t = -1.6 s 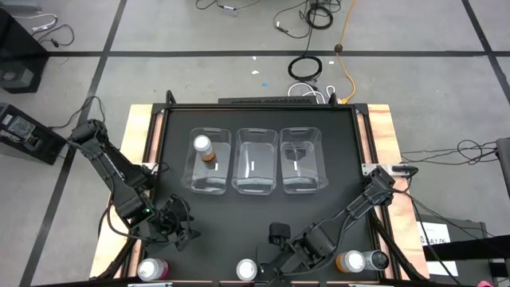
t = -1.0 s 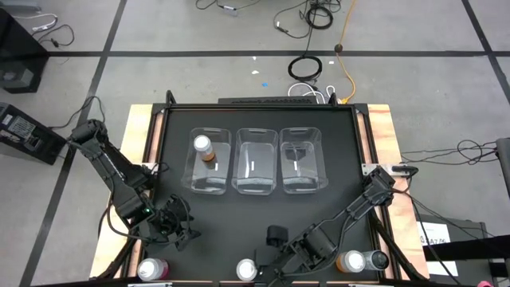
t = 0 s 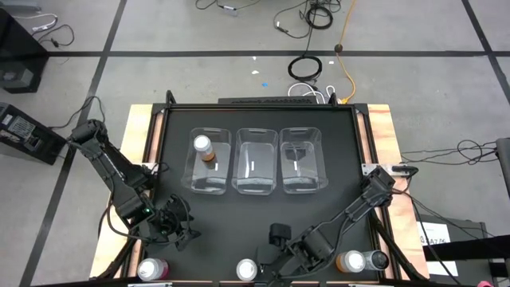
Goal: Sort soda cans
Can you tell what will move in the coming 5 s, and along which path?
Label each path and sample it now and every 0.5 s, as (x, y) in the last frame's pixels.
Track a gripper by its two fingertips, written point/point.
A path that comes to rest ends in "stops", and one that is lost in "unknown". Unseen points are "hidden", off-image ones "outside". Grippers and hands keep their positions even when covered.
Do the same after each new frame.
silver can with dark top: (265, 268) (263, 267) (261, 267) (262, 258) (269, 222) hidden hidden (309, 144) (308, 142) stops
robot's left gripper: (194, 220)/(201, 235) (194, 220)/(201, 235) (194, 220)/(201, 235) (193, 222)/(197, 239) (199, 217)/(198, 237) (210, 197)/(213, 215) (216, 190)/(219, 208) stops
robot's right gripper: (265, 277)/(266, 249) (270, 276)/(272, 250) (266, 269)/(268, 251) (266, 260)/(270, 245) (275, 210)/(283, 197) (286, 151)/(293, 138) (306, 146)/(313, 135) (305, 142)/(312, 133) (305, 142)/(312, 133) (305, 143)/(314, 133) (311, 143)/(320, 133)

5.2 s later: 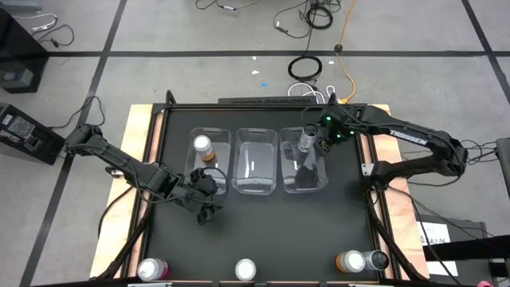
robot's left gripper: (218, 189)/(222, 207) (218, 191)/(221, 210) (207, 202)/(207, 222) (198, 198)/(195, 219) (196, 201)/(192, 222) (196, 202)/(192, 223) (196, 202)/(192, 223) (196, 202)/(192, 223) (196, 204)/(191, 224) stops
robot's right gripper: (316, 147)/(326, 138) (309, 169)/(318, 162) (277, 211)/(285, 200) (247, 237)/(252, 218) (233, 244)/(238, 224) (235, 253)/(239, 227) (230, 253)/(237, 229) (240, 260)/(246, 233) (245, 275)/(250, 249) (242, 280)/(247, 254) (242, 277)/(247, 253)

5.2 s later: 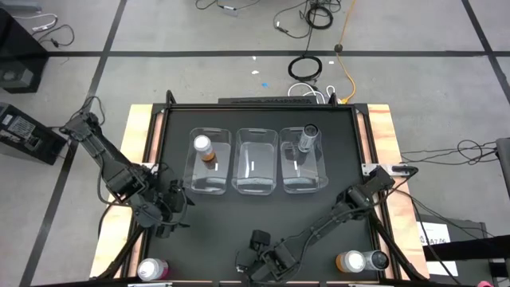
pink can with white top: (245, 265) (240, 225) (242, 184) (251, 158) (257, 155) (258, 151) (259, 147) (260, 145) stops
robot's left gripper: (195, 207)/(189, 227) (193, 211)/(185, 231) (191, 196)/(185, 217) (191, 190)/(186, 211) (191, 188)/(187, 208) stops
robot's right gripper: (242, 270)/(246, 252) (239, 246)/(244, 229) (242, 180)/(252, 167) (248, 159)/(255, 147) (250, 150)/(258, 140) (256, 149)/(265, 140) (256, 142)/(265, 134) (256, 144)/(266, 135) (255, 146)/(266, 134) (256, 143)/(267, 131) (260, 138)/(271, 125)

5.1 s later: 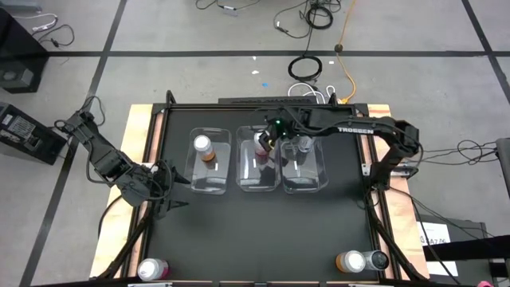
robot's left gripper: (190, 184)/(188, 205) (191, 185)/(189, 205) (192, 186)/(190, 206) (194, 187)/(192, 206) (196, 185)/(195, 205) (197, 168)/(201, 184) (199, 170)/(203, 189) (198, 187)/(199, 205) (182, 216)/(186, 238) (160, 242)/(159, 266) (154, 258)/(149, 283)
robot's right gripper: (260, 137)/(272, 125) (246, 165)/(256, 151) (244, 189)/(252, 174) (273, 204)/(288, 194) (291, 214)/(306, 203) (294, 221)/(309, 208) (292, 217)/(307, 204) (291, 214)/(305, 201) (289, 216)/(303, 202) (285, 221)/(299, 208) (283, 220)/(299, 210)

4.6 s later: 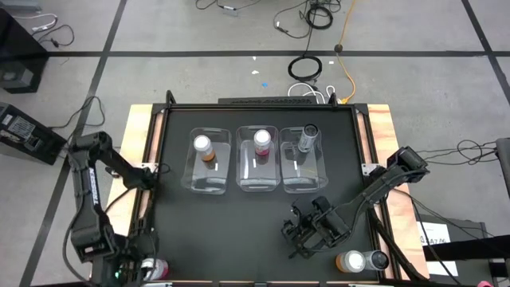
pink can with white top: (153, 269) (153, 269) (153, 269) (153, 269) (154, 269) (170, 261) (212, 221) (236, 175) (244, 155) (248, 148) (249, 147)
robot's left gripper: (157, 245)/(155, 270) (155, 258)/(150, 284) (154, 259)/(149, 284) (153, 259)/(152, 283) (154, 262)/(152, 282) (165, 253)/(167, 272) (205, 213)/(210, 229) (232, 156)/(239, 169) (240, 142)/(241, 157) (245, 141)/(245, 155) (249, 133)/(249, 149)
robot's right gripper: (285, 220)/(300, 208) (283, 220)/(299, 210) (283, 221)/(299, 210) (283, 221)/(298, 210) (283, 221)/(298, 209) (285, 225)/(299, 212) (289, 233)/(300, 215) (287, 228)/(298, 210) (280, 208)/(296, 197) stops

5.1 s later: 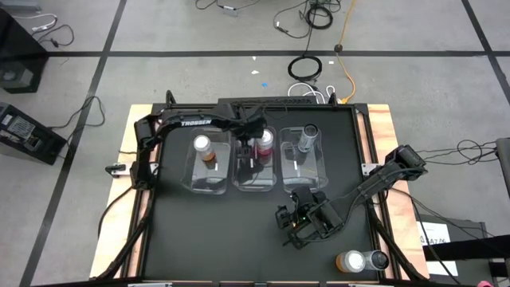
robot's left gripper: (248, 133)/(248, 149) (248, 134)/(248, 150) (249, 133)/(249, 149) (245, 128)/(246, 146) (241, 127)/(245, 146) (223, 155)/(225, 176) (230, 192)/(226, 217) (226, 207)/(220, 229) (222, 214)/(215, 236) stops
robot's right gripper: (279, 206)/(296, 199) (279, 206)/(296, 199) (278, 207)/(295, 200) (278, 207)/(295, 200) (279, 208)/(295, 198) (287, 220)/(300, 205) (293, 228)/(304, 211) (303, 235)/(314, 218) (312, 237)/(323, 220) (303, 234)/(315, 217) (300, 235)/(311, 218)

